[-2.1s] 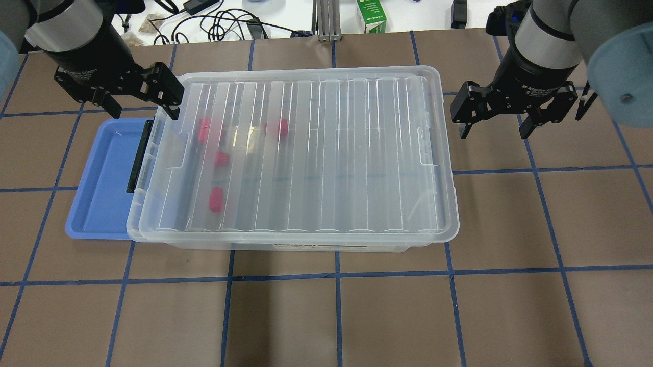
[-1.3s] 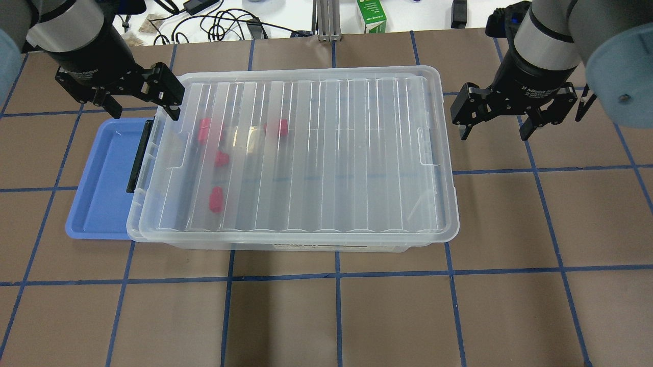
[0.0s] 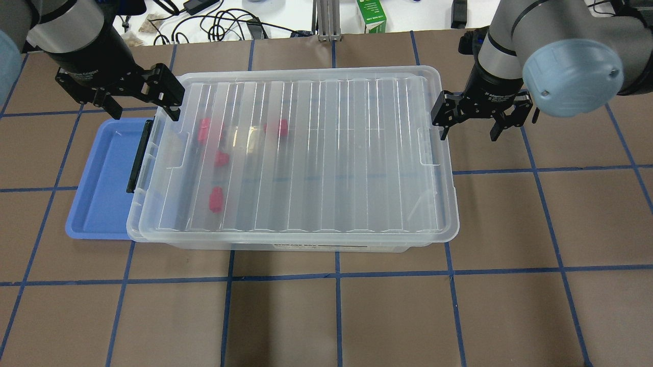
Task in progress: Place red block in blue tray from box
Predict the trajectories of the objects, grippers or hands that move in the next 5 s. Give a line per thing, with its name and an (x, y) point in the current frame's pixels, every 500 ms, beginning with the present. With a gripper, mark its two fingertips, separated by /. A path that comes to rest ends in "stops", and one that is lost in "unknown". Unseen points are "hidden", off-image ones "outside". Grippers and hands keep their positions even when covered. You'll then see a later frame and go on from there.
clear plastic box lid: (298, 156) (298, 156) (300, 156) (305, 155) (319, 154) (334, 153) (352, 152) (369, 152) (386, 152) (391, 153) (393, 153)
robot's right gripper: (445, 134)/(491, 136) (442, 139)/(485, 140) (441, 142)/(484, 143) (443, 141)/(486, 142) (458, 134)/(501, 135) (471, 131)/(515, 131) (492, 130)/(537, 129) (503, 128)/(547, 126) (521, 129)/(565, 126) (526, 129)/(571, 126) (529, 130)/(574, 125)

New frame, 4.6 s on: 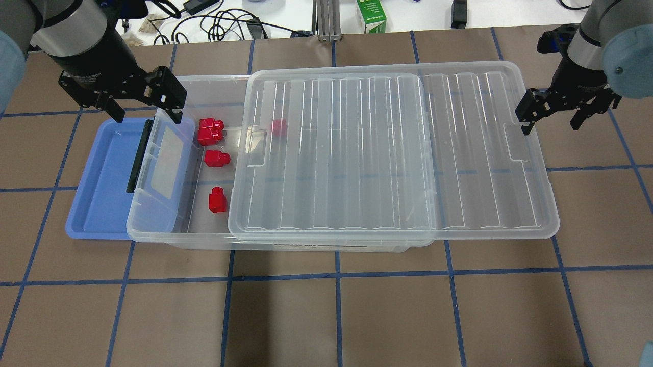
robot's left gripper: (135, 111)/(186, 113) (137, 114)/(188, 115) (155, 131)/(202, 132) (184, 166)/(224, 166) (197, 179)/(234, 179) (200, 181)/(236, 181) (202, 187)/(238, 187) (201, 191)/(236, 190) (204, 194)/(238, 193) (206, 201)/(239, 200) (216, 203)/(231, 201)
robot's right gripper: (527, 129)/(572, 125) (529, 129)/(574, 125) (531, 110)/(578, 106) (543, 92)/(594, 90) (549, 95)/(604, 93) (537, 95)/(592, 93) (529, 94)/(584, 92) (523, 95)/(579, 93) (508, 97)/(564, 96) (500, 101)/(556, 101) (488, 104)/(544, 104)

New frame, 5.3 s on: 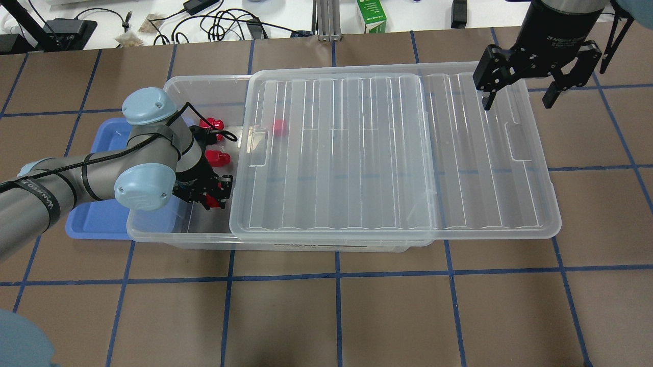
clear plastic box lid: (394, 153) (394, 153) (394, 153) (394, 153) (394, 153) (394, 153) (394, 153) (394, 153) (393, 153) (390, 153) (373, 153)
red block: (212, 196) (196, 167) (156, 138) (83, 146) (95, 160) (110, 172) (118, 178) stops
robot's left gripper: (216, 198)/(229, 197) (202, 171)/(215, 170) (164, 141)/(179, 140) (89, 145)/(104, 144) (96, 163)/(107, 162) (114, 171)/(125, 171) (100, 160)/(129, 161) (77, 135)/(111, 135) (102, 107)/(147, 108) (151, 110)/(201, 116) (148, 111)/(198, 115)
robot's right gripper: (488, 105)/(543, 104) (488, 106)/(543, 105) (491, 104)/(546, 104) (523, 100)/(578, 101) (551, 107)/(604, 111) (557, 111)/(605, 114) (551, 123)/(597, 126) (548, 134)/(593, 137) (544, 140)/(589, 143) (540, 143)/(584, 146) (524, 140)/(568, 143)

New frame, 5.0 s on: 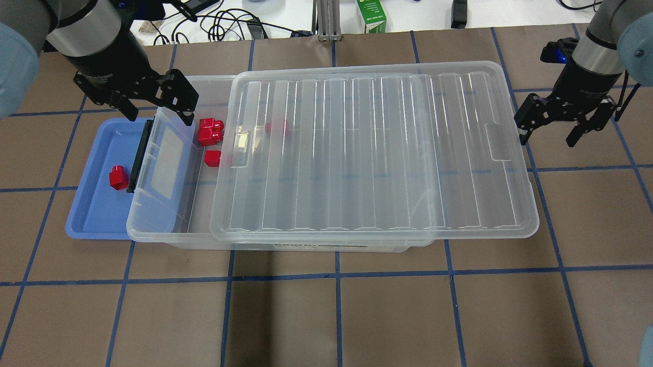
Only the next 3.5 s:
clear plastic box lid: (373, 153) (350, 153) (320, 154) (306, 154) (297, 155) stops
robot's right gripper: (524, 140)/(568, 143) (500, 138)/(545, 140) (471, 136)/(515, 138) (453, 138)/(497, 140) (453, 129)/(497, 131) (466, 100)/(517, 102) (476, 113)/(531, 115) (476, 132)/(532, 134)

